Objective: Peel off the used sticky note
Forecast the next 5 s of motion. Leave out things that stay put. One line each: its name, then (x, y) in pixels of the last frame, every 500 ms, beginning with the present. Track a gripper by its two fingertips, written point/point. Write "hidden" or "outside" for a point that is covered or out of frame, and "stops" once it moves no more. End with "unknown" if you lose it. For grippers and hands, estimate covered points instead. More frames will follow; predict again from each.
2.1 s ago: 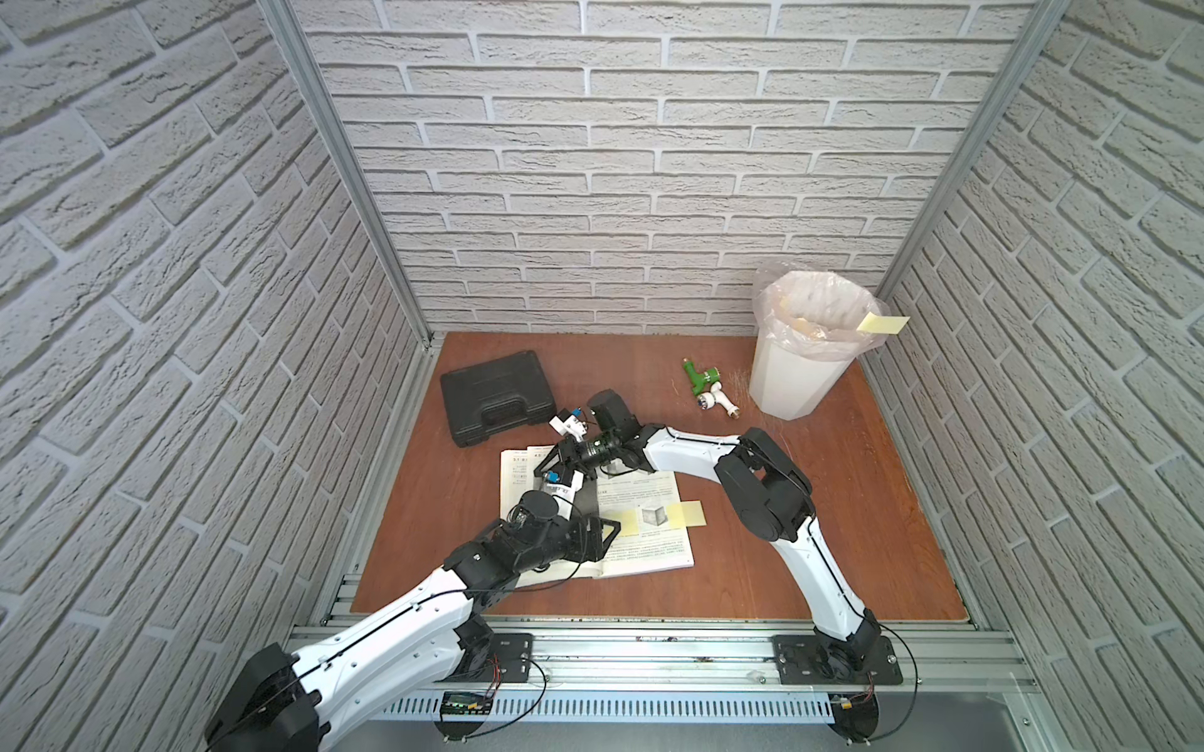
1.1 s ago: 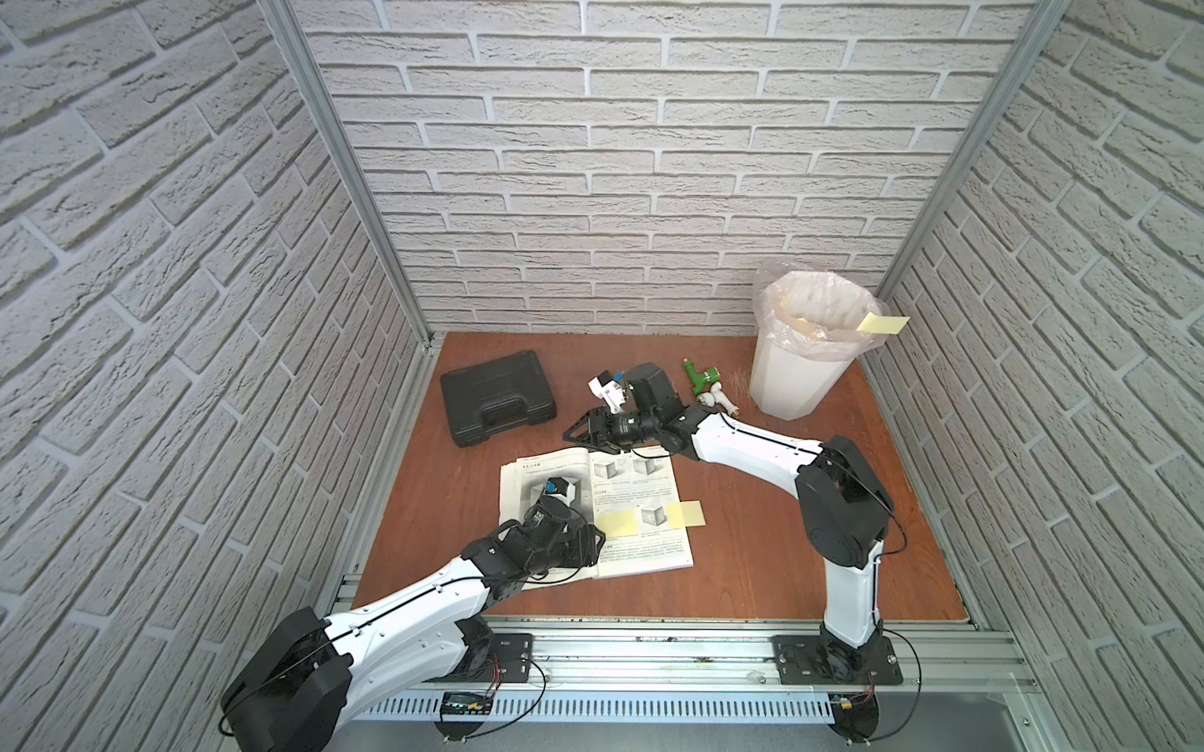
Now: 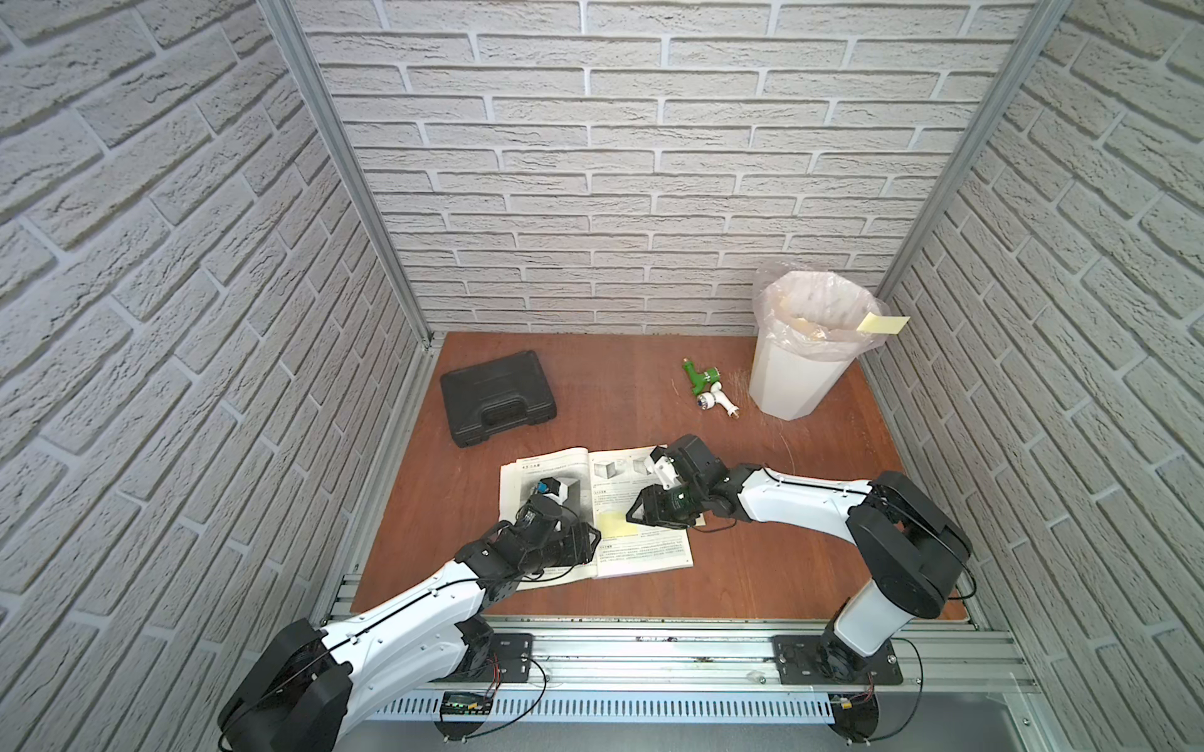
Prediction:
yellow sticky note: (619, 523) (619, 523) (619, 523) (619, 523) (618, 522) (616, 520) (613, 517) (615, 506) (624, 483) (674, 415) (767, 330)
robot's right gripper: (627, 519)/(645, 522) (619, 526)/(638, 527) (611, 521)/(628, 524) (621, 522)/(645, 523) (605, 518)/(626, 521) (609, 526)/(618, 528) (609, 530)/(611, 530) (612, 520)/(613, 520) (620, 492)/(621, 492) (665, 425)/(666, 426) (766, 333)/(767, 333)

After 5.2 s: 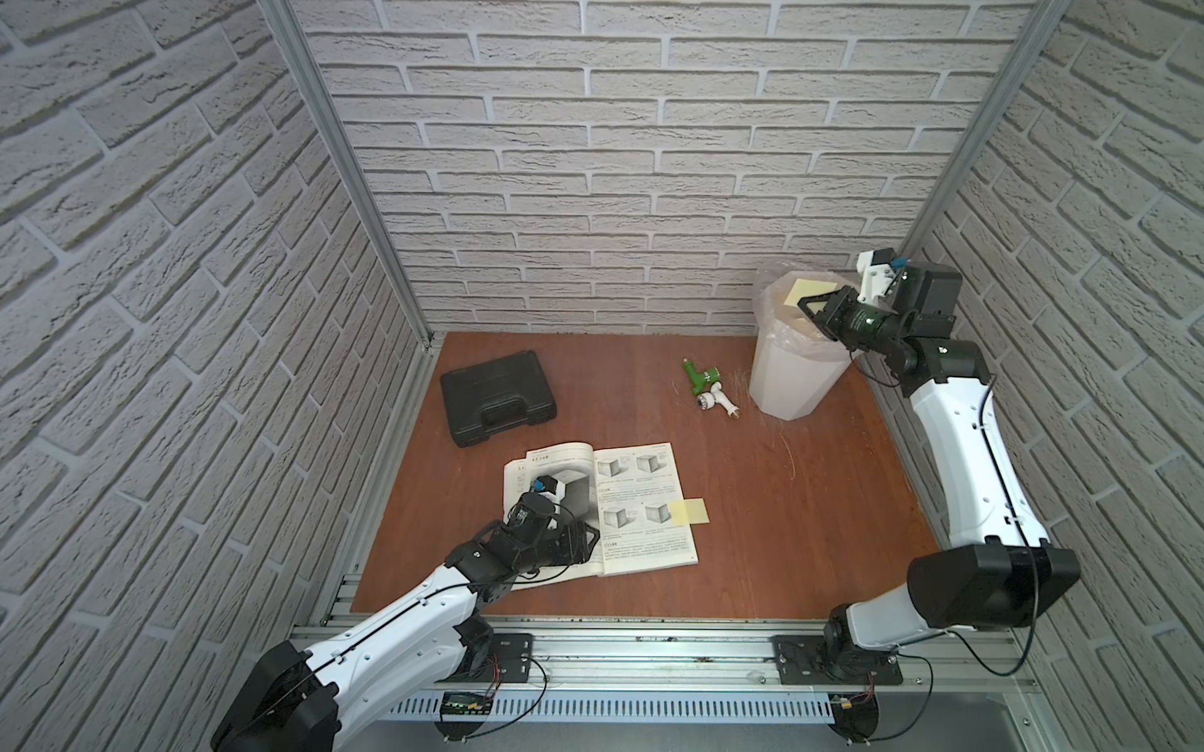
robot's left gripper: (567, 537)/(598, 535) (568, 537)/(599, 535) (568, 535)/(599, 534) (575, 524)/(606, 524) (595, 516)/(627, 519) (618, 517)/(650, 522) (627, 518)/(657, 523) (625, 523)/(656, 527) (627, 523)/(657, 527) (630, 522)/(659, 527) (639, 521)/(663, 526)
robot's right gripper: (803, 302)/(804, 303) (826, 291)/(830, 297) (827, 283)/(839, 299) (789, 330)/(804, 344) (741, 412)/(756, 422) (726, 488)/(743, 497) (703, 523)/(720, 532) (690, 512)/(703, 521) (694, 518)/(695, 518) (693, 508)/(693, 509) (695, 503)/(696, 504)

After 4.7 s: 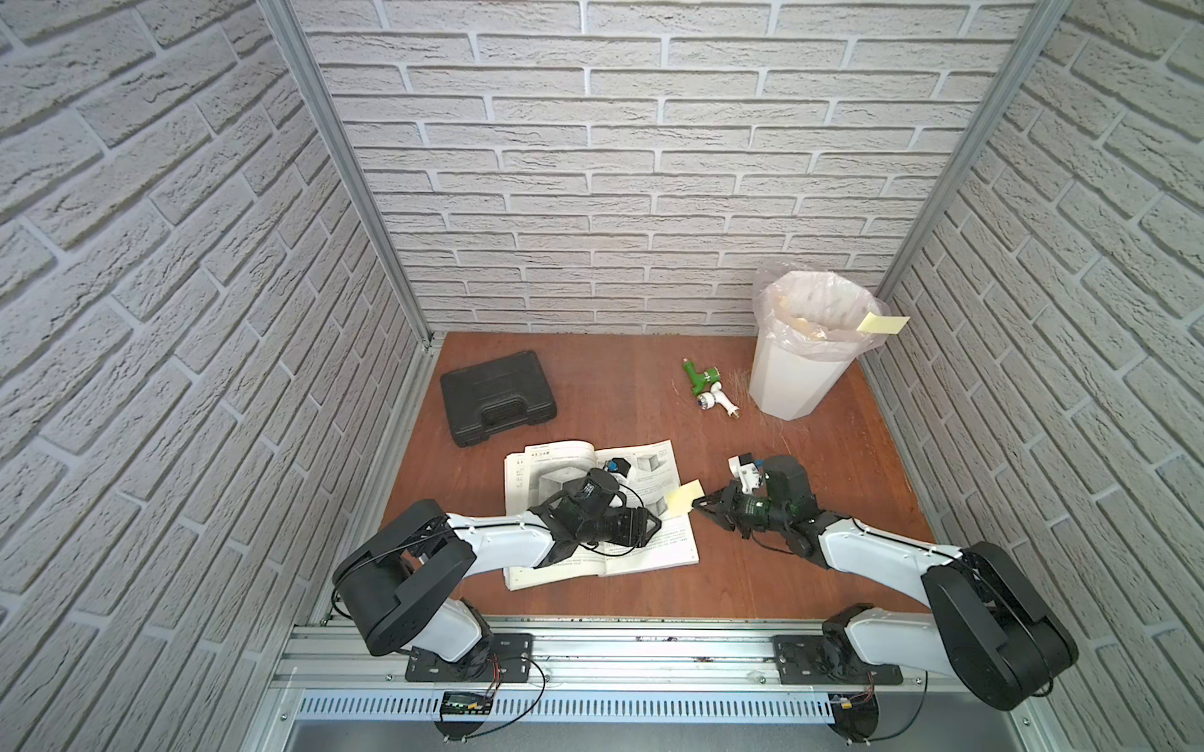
yellow sticky note: (683, 496) (685, 496) (687, 494) (683, 492) (680, 490) (679, 482) (679, 459) (726, 370) (809, 295) hidden hidden
robot's right gripper: (694, 504)/(694, 505) (695, 503)/(695, 504) (694, 496)/(695, 497) (693, 491)/(694, 492) (689, 490)/(689, 491) (687, 488)/(688, 489) (685, 468)/(686, 469) (733, 370)/(733, 371) (820, 290)/(820, 292) (829, 297)/(832, 304) (831, 286)/(841, 304)

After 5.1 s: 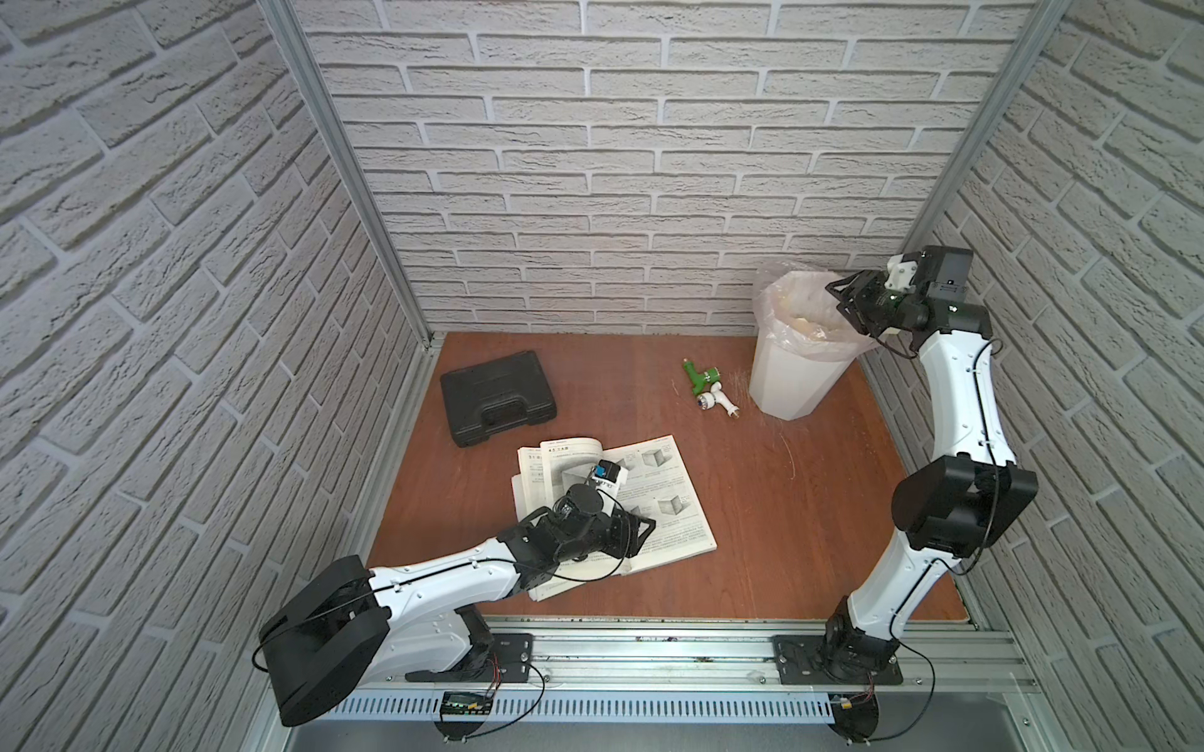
robot's left gripper: (627, 515)/(654, 524) (589, 512)/(620, 515) (546, 513)/(579, 507) (506, 541)/(547, 523) (511, 549)/(550, 528) (531, 539)/(566, 521) (546, 524)/(577, 510) (583, 496)/(614, 485) (637, 478)/(670, 475) (643, 473)/(679, 478) (649, 472)/(688, 480)
robot's right gripper: (831, 286)/(841, 305) (813, 300)/(827, 319) (737, 382)/(756, 392) (706, 437)/(728, 443) (696, 451)/(729, 460) (694, 457)/(727, 467) (694, 461)/(727, 471) (698, 462)/(730, 472) (713, 465)/(746, 475) (717, 471)/(750, 482) (720, 472)/(753, 483)

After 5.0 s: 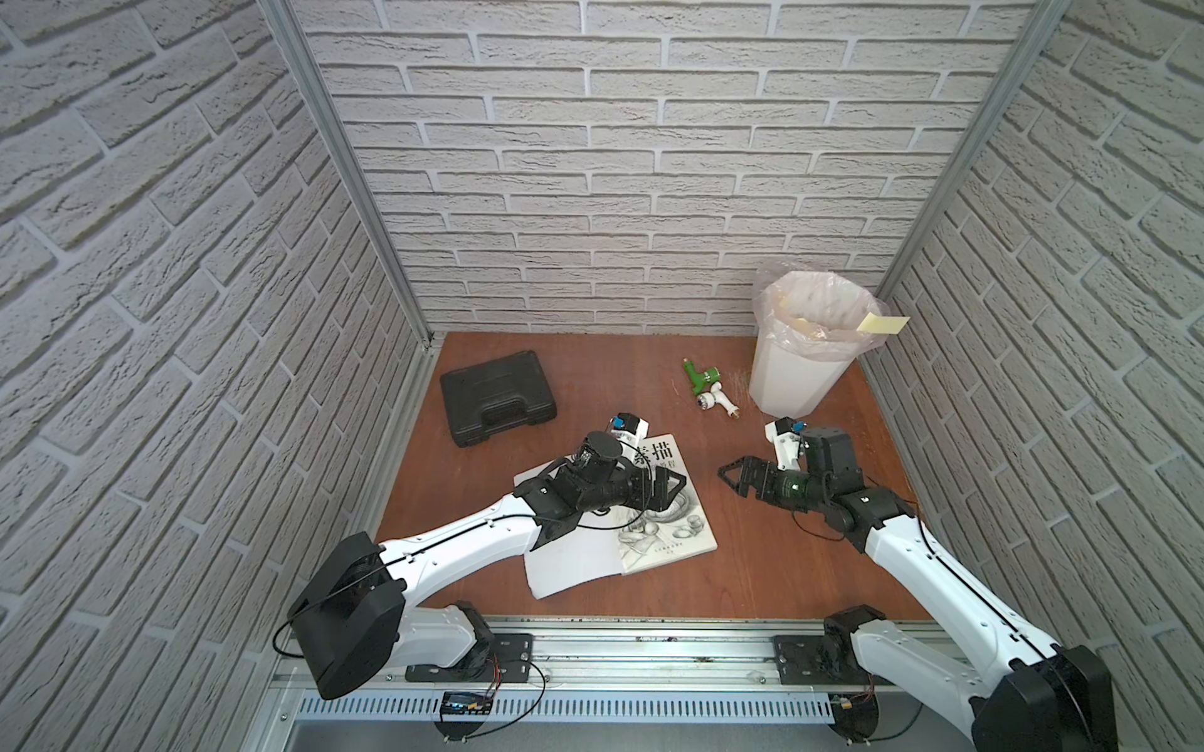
sketching book: (613, 515) (613, 515) (613, 513) (613, 510) (619, 502) (633, 497) (649, 495) stops
robot's left gripper: (646, 473)/(685, 481) (612, 535)/(653, 537) (591, 582)/(634, 577) (576, 596)/(618, 588) (563, 569)/(600, 558) (574, 546)/(615, 545) (635, 516)/(678, 526) (661, 513)/(700, 520) (674, 508)/(710, 513) (670, 494)/(707, 502) (589, 458)/(630, 461)
robot's right gripper: (720, 472)/(753, 483) (715, 472)/(746, 483) (716, 475)/(747, 487) (716, 476)/(747, 489) (716, 476)/(747, 489) (715, 475)/(746, 487) (719, 474)/(750, 487) (733, 471)/(763, 485) (736, 473)/(764, 490) (743, 464)/(769, 480) (771, 455)/(807, 465)

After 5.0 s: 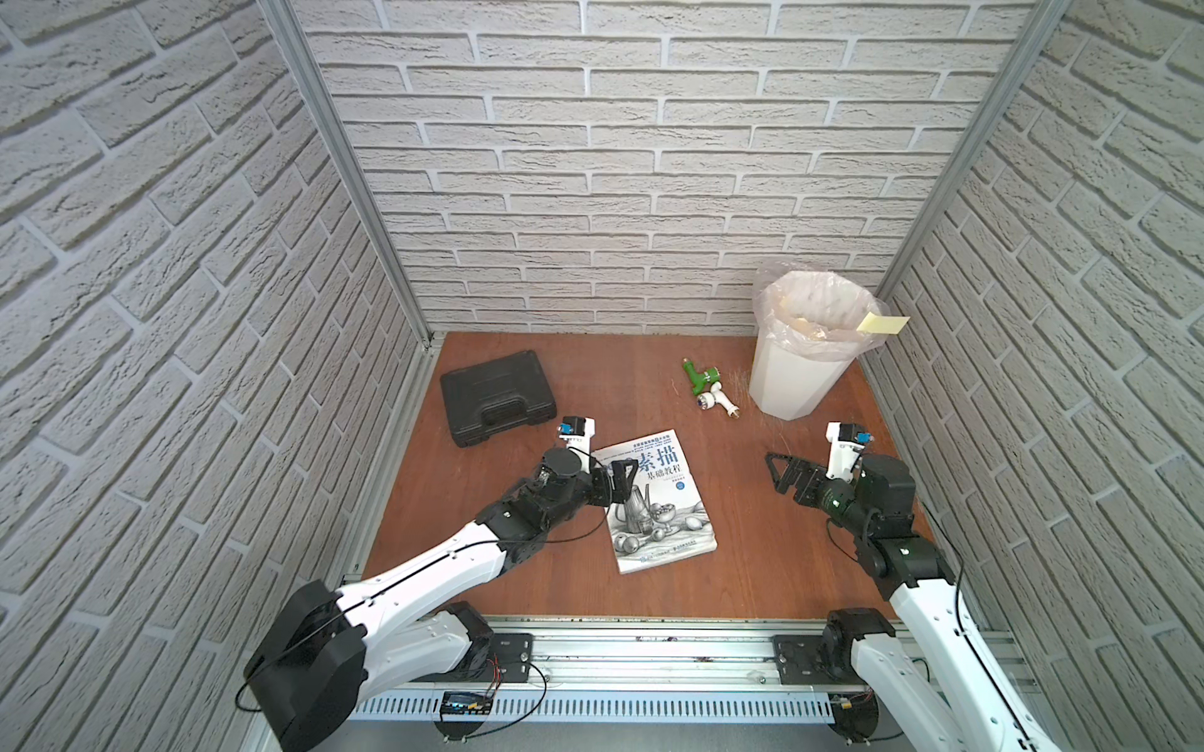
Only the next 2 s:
robot's left gripper: (596, 461)/(637, 464) (487, 460)/(539, 458) (441, 460)/(491, 450) (460, 438)/(507, 437) (465, 434)/(511, 434)
robot's right gripper: (768, 455)/(804, 466) (792, 459)/(839, 468) (784, 453)/(829, 459) (768, 444)/(812, 445) (767, 430)/(810, 431)

